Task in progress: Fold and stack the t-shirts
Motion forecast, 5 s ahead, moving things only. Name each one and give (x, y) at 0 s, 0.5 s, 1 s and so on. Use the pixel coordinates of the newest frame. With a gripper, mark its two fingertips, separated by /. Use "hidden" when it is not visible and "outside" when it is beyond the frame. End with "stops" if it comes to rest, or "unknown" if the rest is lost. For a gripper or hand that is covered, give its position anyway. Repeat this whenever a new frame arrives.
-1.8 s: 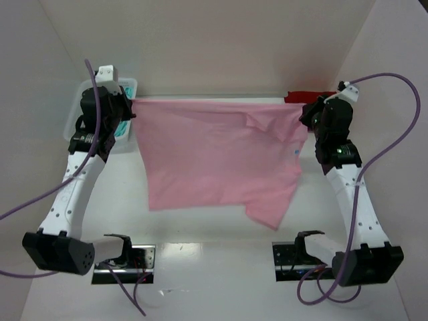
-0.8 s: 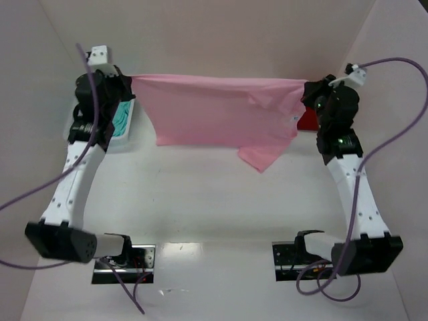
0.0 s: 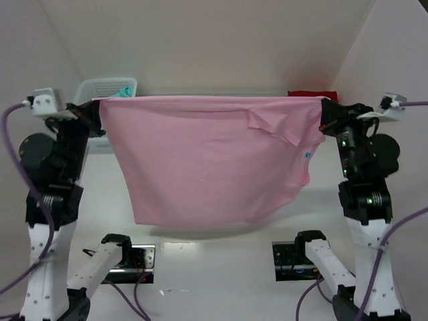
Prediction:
pink t-shirt: (209, 158) (219, 174) (221, 169) (217, 157) (214, 145) (214, 142) (216, 140) stops
left gripper: (100, 100)/(100, 103) (135, 121)/(135, 124) (151, 122)/(152, 124) (153, 108)/(153, 110) (154, 94)/(154, 97) (155, 97)/(155, 99) (156, 101)/(156, 103) (158, 95)/(158, 97) stops
right gripper: (322, 99)/(322, 102) (294, 119)/(293, 122) (281, 127)/(281, 130) (275, 116)/(275, 119) (271, 104)/(271, 106) (269, 97)/(269, 100) (268, 92)/(268, 95) (267, 93)/(267, 95) (263, 96)/(271, 101) (260, 103)/(270, 109) (258, 111)/(268, 117)

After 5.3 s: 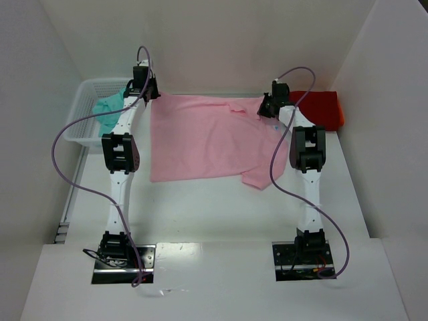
pink t-shirt: (217, 138) (218, 137) (219, 135) (219, 135) (219, 135) (218, 133) (216, 132) (211, 119) (211, 118) (211, 124) (211, 127)
left gripper: (160, 94)/(160, 96) (160, 95)/(160, 97) (160, 96)/(160, 98) (160, 96)/(160, 98) (160, 95)/(160, 97) (159, 90)/(159, 92) (157, 86)/(157, 88) (150, 72)/(150, 74) (150, 72)/(150, 75) (154, 84)/(154, 86) (155, 99)/(155, 101)
right gripper: (257, 113)/(260, 115) (259, 103)/(263, 107) (258, 105)/(267, 110) (257, 108)/(267, 113) (260, 108)/(262, 110) (262, 96)/(264, 98) (264, 84)/(265, 86) (270, 65)/(271, 68) (270, 71)/(270, 74) (265, 80)/(266, 83) (264, 93)/(265, 95)

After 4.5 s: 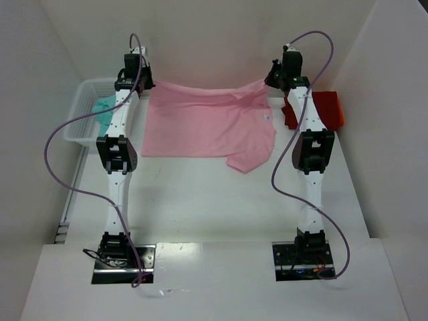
left gripper: (154, 84)/(154, 86) (155, 100)/(155, 102) (156, 116)/(156, 118) (155, 110)/(155, 113) (156, 100)/(156, 102) (153, 98)/(153, 100) (153, 112)/(151, 114) (156, 119)/(148, 121) (159, 115)/(144, 117) (158, 127)/(142, 130) (156, 140)/(139, 144)
right gripper: (265, 81)/(265, 84) (264, 94)/(265, 96) (264, 107)/(265, 109) (262, 121)/(263, 123) (259, 129)/(261, 130) (255, 133)/(257, 134) (254, 132)/(260, 135) (255, 124)/(267, 129) (257, 129)/(270, 134) (259, 140)/(273, 146) (262, 151)/(276, 157)

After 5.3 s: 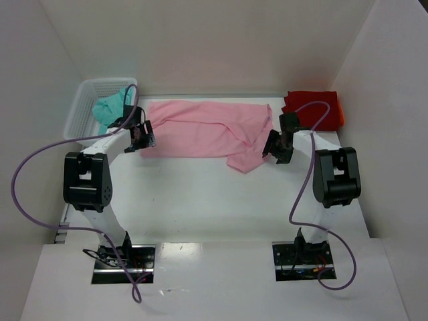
pink t-shirt: (211, 132) (211, 132) (211, 132) (211, 132) (211, 135) (213, 145) (215, 154) (215, 160) stops
left gripper: (155, 145)/(138, 150) (154, 152)/(138, 156) (156, 153)/(138, 157) (151, 156)/(144, 158) (149, 159)/(146, 160) (146, 164)/(144, 165) (146, 170)/(145, 172) (149, 176)/(143, 178) (153, 172)/(137, 175) (159, 157)/(140, 160) (160, 153)/(146, 156)
right gripper: (263, 156)/(277, 163) (265, 158)/(272, 163) (264, 152)/(272, 157) (266, 154)/(268, 156) (268, 155)/(269, 157) (273, 165)/(274, 167) (277, 172)/(278, 174) (277, 176)/(281, 179) (273, 169)/(283, 175) (263, 159)/(276, 166) (260, 159)/(272, 166)

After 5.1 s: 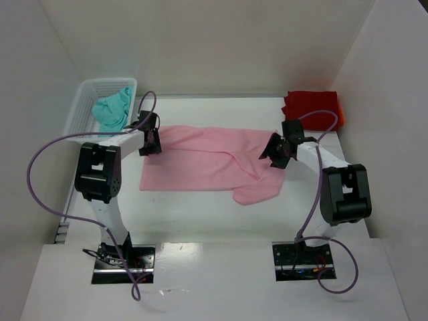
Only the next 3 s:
left gripper: (160, 152)/(147, 155) (157, 151)/(152, 153) (156, 150)/(153, 152) (156, 150)/(153, 152) (156, 150)/(153, 152) (155, 143)/(153, 145) (153, 123)/(151, 125)
right gripper: (259, 159)/(271, 166) (258, 161)/(269, 168) (258, 165)/(267, 171) (260, 168)/(264, 172) (262, 168)/(263, 169) (262, 156)/(263, 158) (262, 130)/(263, 132)

